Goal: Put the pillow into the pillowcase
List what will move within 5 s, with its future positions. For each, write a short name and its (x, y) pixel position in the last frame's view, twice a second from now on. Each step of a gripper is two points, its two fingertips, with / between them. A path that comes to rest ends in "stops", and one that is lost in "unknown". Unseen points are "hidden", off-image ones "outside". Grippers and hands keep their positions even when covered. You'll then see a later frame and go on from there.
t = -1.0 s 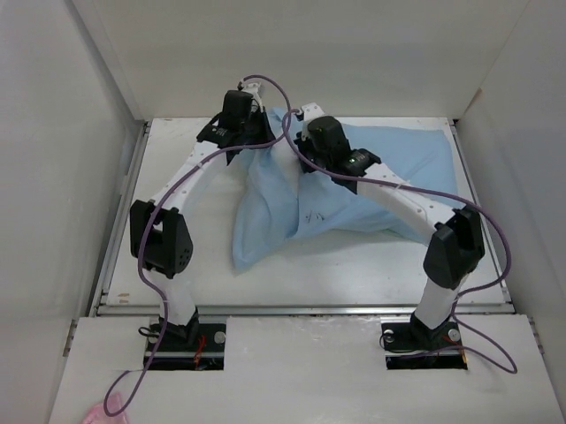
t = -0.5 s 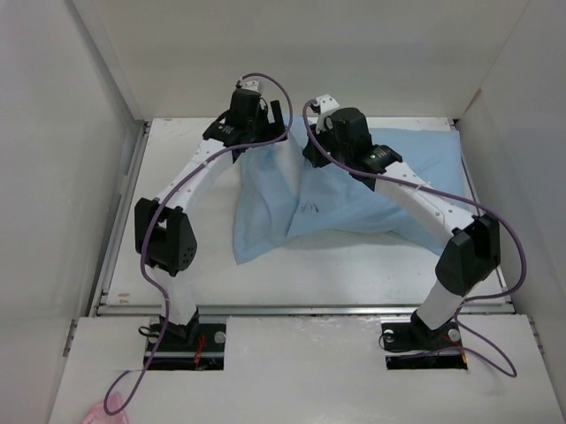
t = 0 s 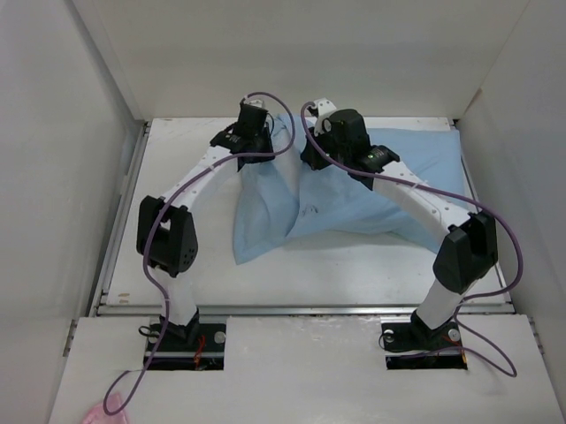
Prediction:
blue and green pillowcase: (348, 185) (347, 183) (347, 183) (338, 190) (326, 192) (324, 193) (321, 194) (313, 195) (310, 195) stops
robot's left gripper: (265, 156)/(268, 155) (273, 125)/(273, 125) (297, 155)/(297, 155) (275, 157)/(301, 153) (205, 162)/(229, 149) (259, 177)/(273, 173) (199, 165)/(227, 150) (182, 180)/(208, 159) (169, 179)/(190, 157) (193, 169)/(209, 149) (224, 141)/(224, 141)
robot's right gripper: (301, 156)/(301, 156) (299, 158)/(299, 158) (303, 152)/(303, 152) (290, 139)/(290, 139) (274, 156)/(274, 156) (265, 139)/(265, 139) (251, 150)/(251, 150) (233, 180)/(235, 179) (234, 151)/(254, 132) (366, 112)/(392, 118) (383, 134)/(384, 134)

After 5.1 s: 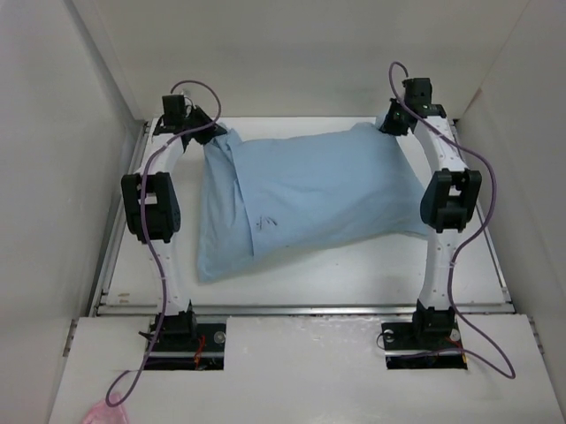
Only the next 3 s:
blue and green pillowcase: (307, 192) (306, 152) (305, 191) (307, 217) (303, 222) (304, 201) (305, 209)
robot's left gripper: (225, 131)/(225, 131) (199, 64)/(199, 64) (196, 224)/(208, 210) (134, 178)/(153, 148) (228, 192)/(251, 178) (220, 154)/(243, 139) (154, 137)/(180, 112)
robot's right gripper: (380, 128)/(380, 128) (407, 49)/(407, 49) (384, 204)/(407, 215) (451, 152)/(477, 174) (357, 194)/(381, 202) (358, 139)/(384, 146) (420, 112)/(452, 127)

